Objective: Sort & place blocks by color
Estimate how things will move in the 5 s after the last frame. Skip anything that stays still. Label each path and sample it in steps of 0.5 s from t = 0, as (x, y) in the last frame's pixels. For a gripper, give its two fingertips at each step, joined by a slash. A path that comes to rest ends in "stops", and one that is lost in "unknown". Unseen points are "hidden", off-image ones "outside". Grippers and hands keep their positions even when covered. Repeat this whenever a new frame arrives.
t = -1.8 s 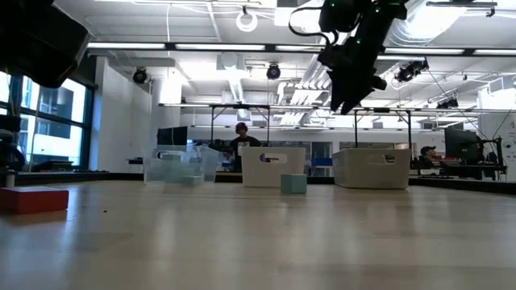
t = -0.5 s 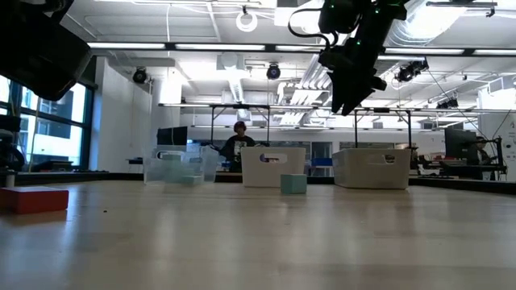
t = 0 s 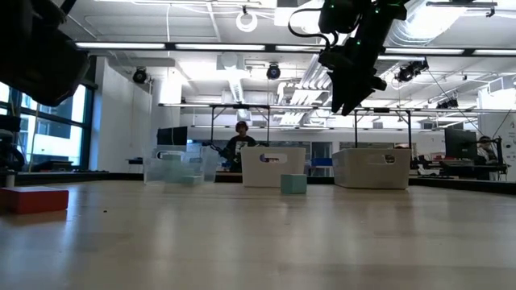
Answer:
purple rectangular block: hidden (3, 203) (7, 202) (88, 156) (145, 131) (191, 114) (237, 97) (234, 97) (237, 91) (241, 86) (242, 86)
red rectangular block: (32, 200) (32, 200) (35, 200) (74, 196) (83, 195) stops
robot's left gripper: outside outside outside (95, 164)/(95, 164) (203, 101)/(203, 101) (242, 90)/(242, 90) (241, 97)/(241, 97) (233, 102)/(233, 102) (240, 91)/(240, 91) (243, 89)/(243, 89) (245, 87)/(245, 87)
robot's right gripper: (334, 113)/(342, 116) (334, 113)/(342, 116) (334, 113)/(342, 116) (329, 108)/(337, 114) (307, 86)/(314, 98) (296, 78)/(303, 90) (289, 72)/(298, 85) (277, 57)/(292, 78) (267, 53)/(284, 76) (248, 66)/(265, 88) (246, 76)/(259, 93)

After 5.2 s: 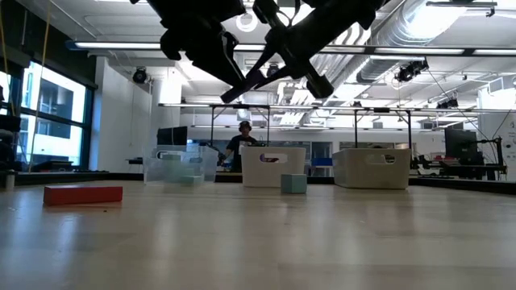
purple rectangular block: (243, 86) (249, 98) (255, 109) (263, 118) (273, 125) (277, 136) (279, 149) (279, 160) hidden hidden hidden
robot's left gripper: (245, 87)/(245, 87) (245, 88)/(244, 88) (240, 87)/(239, 92) (229, 94)/(230, 99) (223, 109)/(227, 109) (219, 112)/(223, 112) (222, 111)/(227, 110) (223, 111)/(227, 110) (219, 113)/(223, 113) (213, 118)/(217, 117) (214, 117)/(217, 117)
robot's right gripper: (249, 79)/(255, 87) (249, 80)/(252, 84) (259, 95)/(262, 99) (276, 112)/(279, 114) (276, 114)/(278, 115) (275, 143)/(278, 144) (279, 146)/(282, 147) (277, 145)/(284, 149) (269, 121)/(277, 128) (265, 114)/(271, 124) (275, 120)/(278, 127)

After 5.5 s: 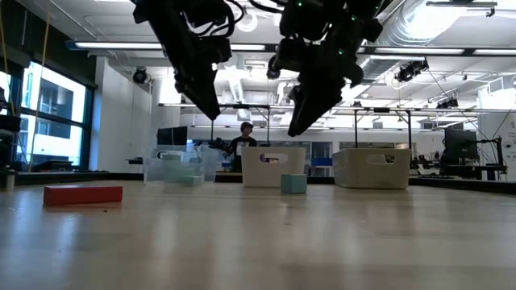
teal cube: (293, 184) (293, 184) (293, 184) (293, 184) (293, 184) (284, 167) (270, 142) (257, 119) (244, 96) (239, 90) (236, 85)
robot's left gripper: (216, 116)/(219, 115) (219, 114)/(222, 113) (219, 114)/(223, 113) (219, 114)/(223, 113) (218, 114)/(223, 113) (219, 115)/(224, 112) (220, 113)/(227, 105) (236, 95)/(242, 84) (237, 96)/(243, 85) (239, 94)/(245, 83) (243, 89)/(248, 79)
robot's right gripper: (296, 133)/(291, 135) (306, 142)/(296, 142) (307, 162)/(292, 160) (306, 182)/(291, 178) (304, 188)/(291, 185) (301, 183)/(295, 182) (273, 137)/(271, 136) (255, 107)/(255, 106) (248, 99)/(249, 96) (243, 92)/(245, 90) (239, 86)/(242, 84)

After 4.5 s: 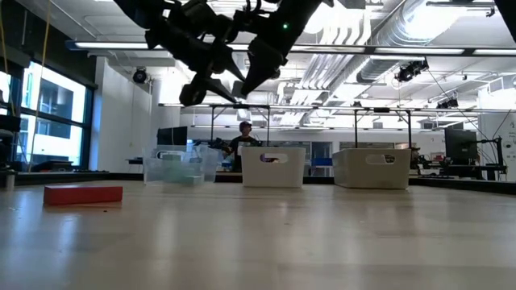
teal cube: (239, 90) (236, 85) (237, 84) (223, 98) (208, 113) (193, 130) (184, 152) (181, 158) (179, 166) stops
robot's left gripper: (239, 94)/(245, 83) (242, 90)/(248, 80) (246, 83)/(247, 79) (247, 81)/(247, 81) (228, 105)/(228, 105) (199, 128)/(199, 128) (188, 152)/(188, 152) (185, 163)/(185, 163) (181, 162)/(187, 163) (176, 138)/(182, 139) (168, 102)/(173, 99)
robot's right gripper: (244, 92)/(245, 90) (239, 87)/(242, 85) (240, 86)/(244, 84) (236, 84)/(242, 82) (238, 84)/(246, 83) (244, 90)/(251, 89) (249, 97)/(256, 97) (247, 97)/(255, 97) (245, 96)/(252, 97) (240, 93)/(247, 94) (237, 89)/(246, 91)

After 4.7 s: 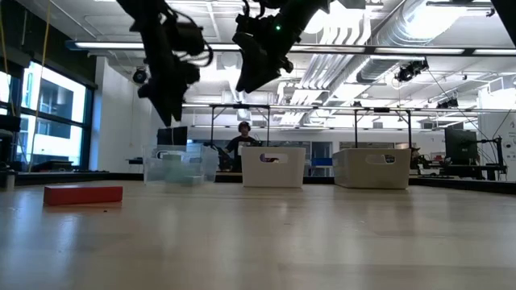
red rectangular block: (83, 195) (83, 195) (83, 195) (83, 195) (83, 195) (83, 195) (83, 195) (83, 195) (84, 188) (85, 186) (103, 177)
robot's left gripper: (172, 124)/(178, 123) (153, 95)/(158, 91) (130, 82)/(135, 75) (105, 67)/(112, 56) (88, 87)/(98, 77) (73, 143)/(82, 144) (71, 174)/(80, 176) (82, 181)/(91, 181) (73, 201)/(83, 202) (80, 202)/(83, 203) (88, 196)/(88, 196)
robot's right gripper: (239, 90)/(247, 92) (234, 88)/(245, 92) (237, 89)/(244, 96) (241, 91)/(246, 97) (250, 95)/(252, 101) (265, 103)/(266, 109) (271, 105)/(273, 111) stops

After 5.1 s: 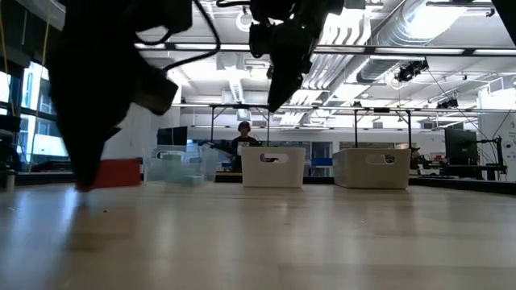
red rectangular block: (108, 175) (153, 136) (198, 96) (218, 81) (227, 80) (231, 80) (235, 82) (273, 106) (312, 120) (343, 131) (355, 143)
robot's left gripper: (96, 190)/(96, 190) (173, 127)/(173, 127) (202, 101)/(202, 101) (211, 96)/(211, 96) (222, 91)/(222, 91) (228, 85)/(228, 85) (225, 92)/(225, 90) (220, 101)/(221, 97) (218, 104)/(219, 100) stops
robot's right gripper: (271, 104)/(271, 111) (267, 83)/(265, 99) (229, 57)/(228, 74) (219, 54)/(220, 69) (229, 71)/(232, 84) (228, 75)/(229, 77) (231, 82)/(232, 84) (265, 109)/(267, 110) (307, 126)/(309, 126) (342, 135)/(344, 135) (353, 142)/(355, 142)

